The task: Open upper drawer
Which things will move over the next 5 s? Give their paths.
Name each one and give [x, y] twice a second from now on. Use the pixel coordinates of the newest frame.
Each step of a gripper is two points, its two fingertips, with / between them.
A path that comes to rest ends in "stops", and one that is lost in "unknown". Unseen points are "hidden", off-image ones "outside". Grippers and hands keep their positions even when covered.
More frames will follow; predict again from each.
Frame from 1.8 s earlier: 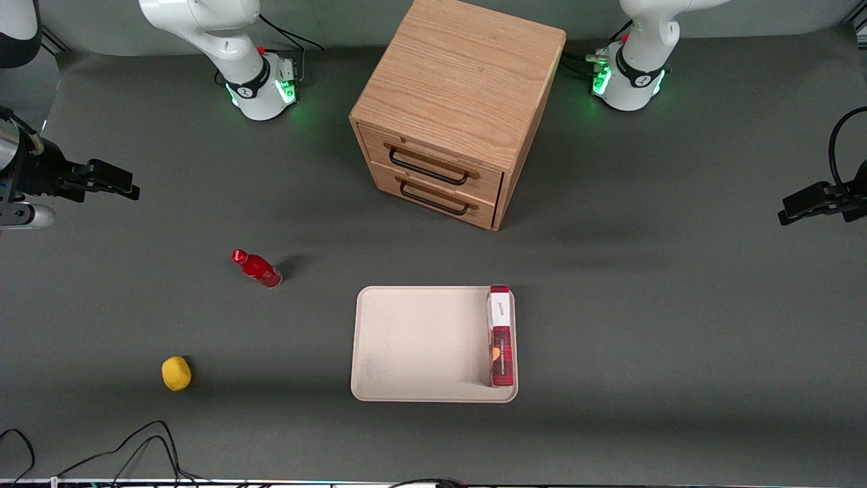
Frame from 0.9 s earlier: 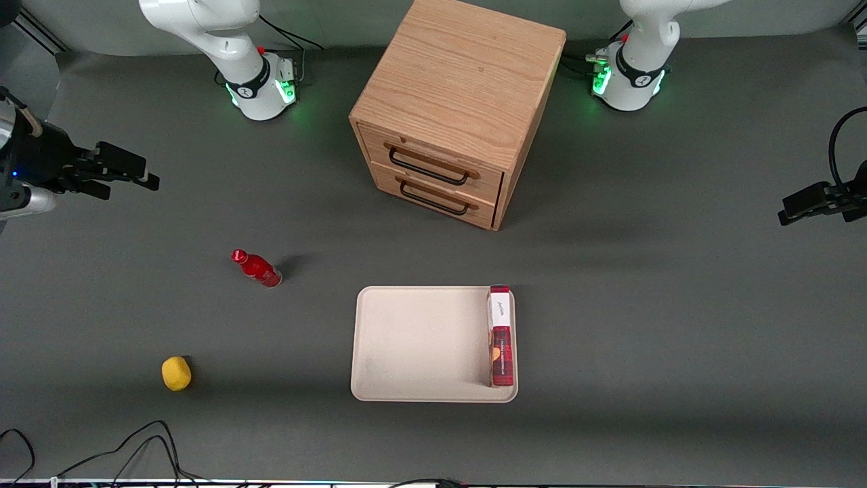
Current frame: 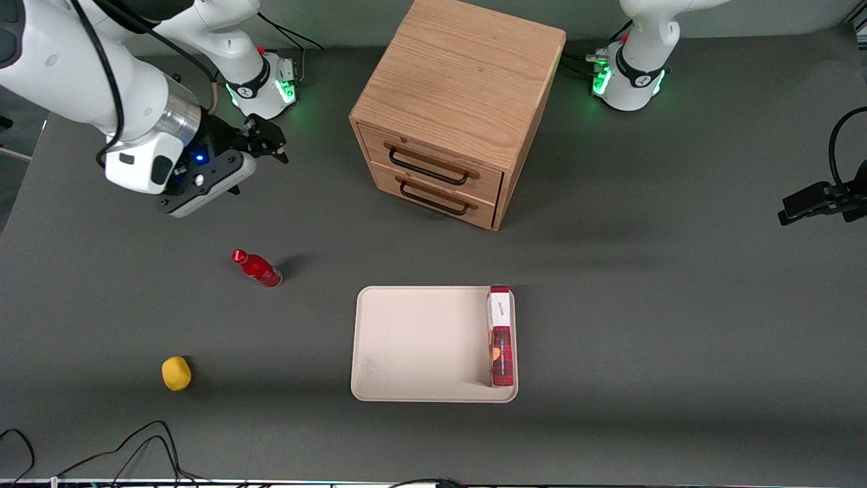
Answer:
gripper: [240, 188]/[284, 160] [265, 204]/[304, 170] [316, 208]/[348, 169] [355, 212]/[381, 172] [366, 213]/[391, 173] [370, 211]/[395, 171] [386, 207]/[408, 167] [396, 209]/[416, 171] [398, 208]/[419, 170] stops

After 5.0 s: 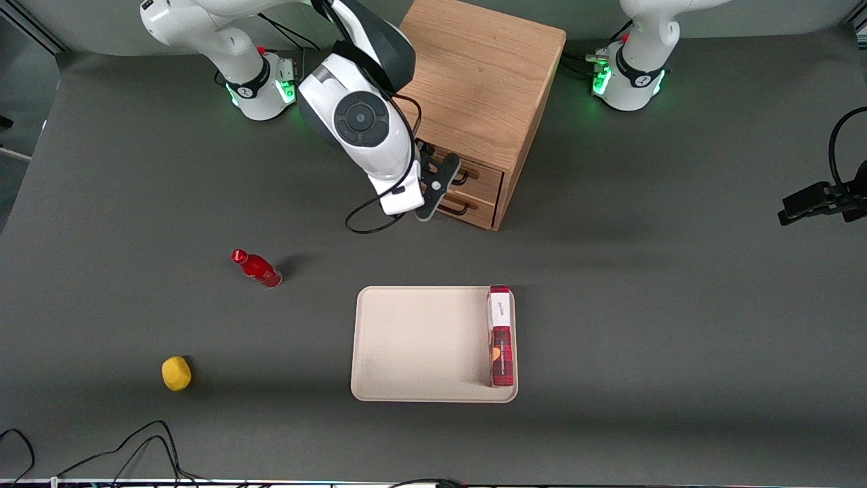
wooden upper drawer with black handle: [450, 117] [450, 117] [445, 128] [439, 140] [435, 149] [432, 155] [430, 162] [426, 170] [422, 180] [417, 192] [412, 204]
gripper: [404, 206]/[425, 169] [406, 209]/[427, 173] [399, 221]/[420, 186] [386, 233]/[410, 199] [376, 247]/[402, 212] [374, 253]/[400, 218] [372, 260]/[399, 225] [366, 271]/[393, 237] [359, 280]/[387, 245] [354, 292]/[383, 257] [349, 305]/[379, 270]

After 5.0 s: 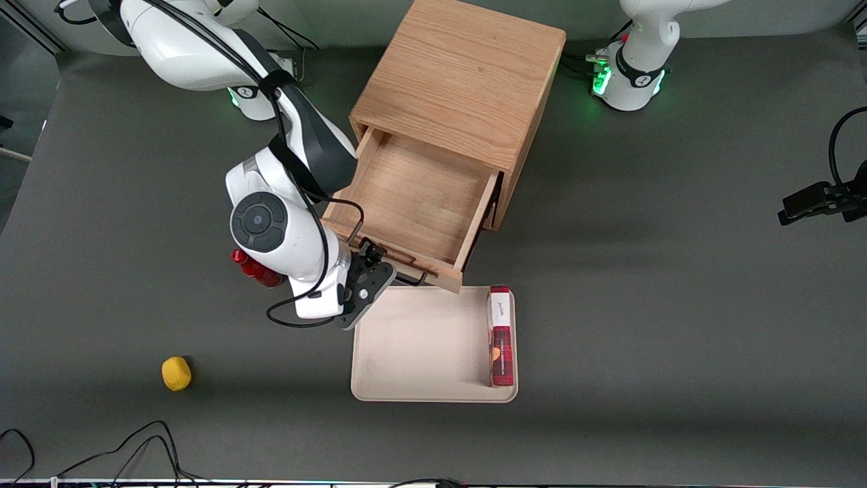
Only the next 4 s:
gripper: [349, 304]/[379, 269] [345, 311]/[376, 276] [344, 315]/[375, 280] [344, 314]/[374, 280] [329, 306]/[362, 269] [287, 263]/[322, 225] [214, 193]/[258, 164] [123, 186]/[173, 172] [94, 178]/[139, 183]

